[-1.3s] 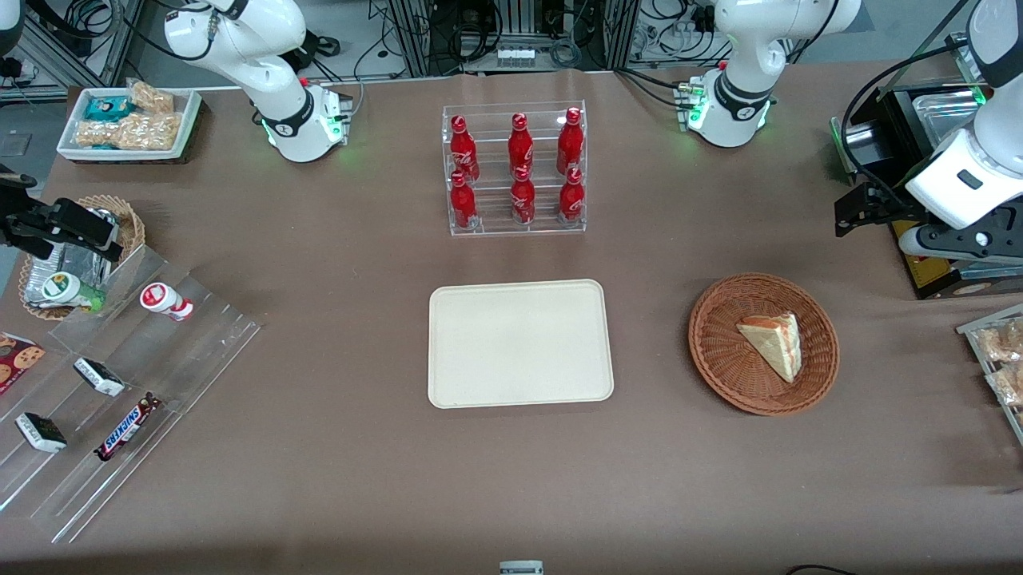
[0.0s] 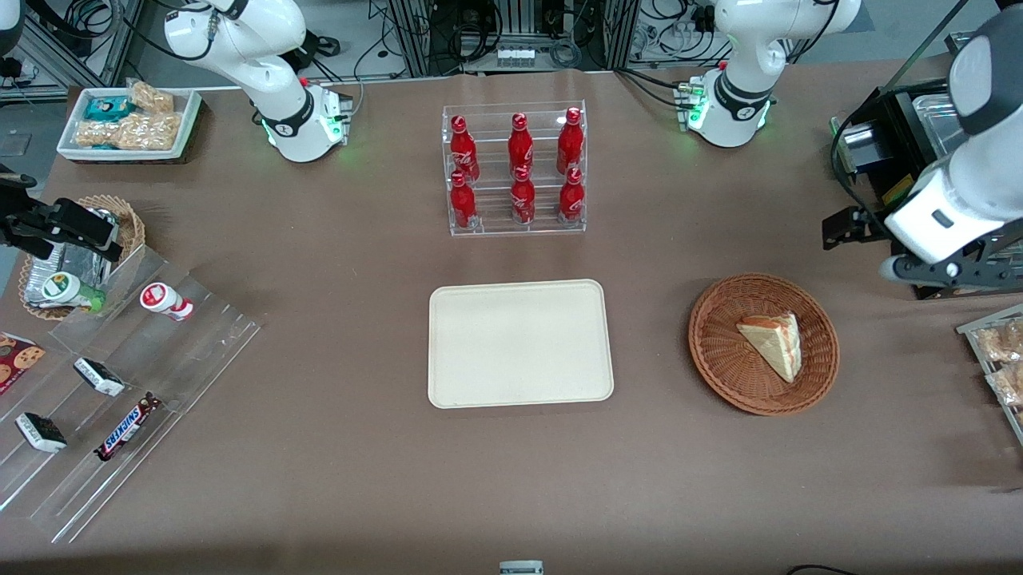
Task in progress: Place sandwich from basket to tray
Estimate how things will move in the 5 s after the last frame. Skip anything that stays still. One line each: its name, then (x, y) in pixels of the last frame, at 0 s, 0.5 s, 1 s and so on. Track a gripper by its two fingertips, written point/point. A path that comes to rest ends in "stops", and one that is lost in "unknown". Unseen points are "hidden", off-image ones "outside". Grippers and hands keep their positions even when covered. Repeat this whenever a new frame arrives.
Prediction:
triangular sandwich: (774, 343) (774, 343) (774, 343) (774, 343) (773, 344) (753, 349) (649, 351) (554, 352) (527, 346) stops
gripper: (827, 245)/(890, 250) (812, 286)/(866, 288) (783, 313)/(829, 303) (777, 340)/(807, 312) (768, 339)/(785, 321) (759, 339)/(765, 334) (636, 336)/(643, 333) (553, 333)/(560, 332) (523, 328)/(530, 327) (504, 327)/(529, 324) (523, 334)/(572, 325)

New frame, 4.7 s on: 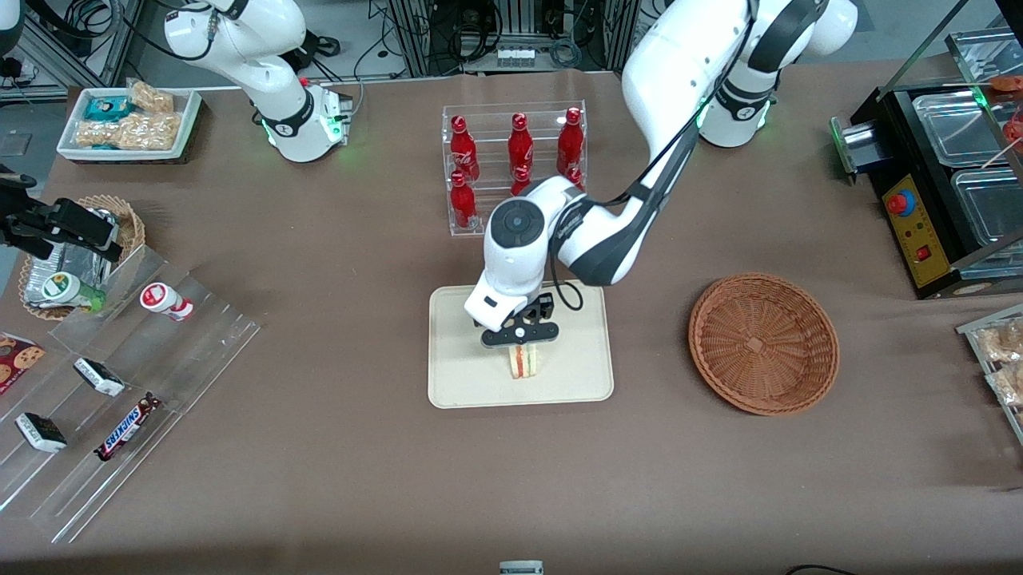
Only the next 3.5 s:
gripper: (493, 329)/(530, 324) (563, 338)/(613, 328) (664, 341)/(716, 332) (766, 312)/(821, 307) (822, 282)/(881, 281) (848, 247)/(915, 251) (842, 237)/(907, 241) (823, 228)/(888, 234)

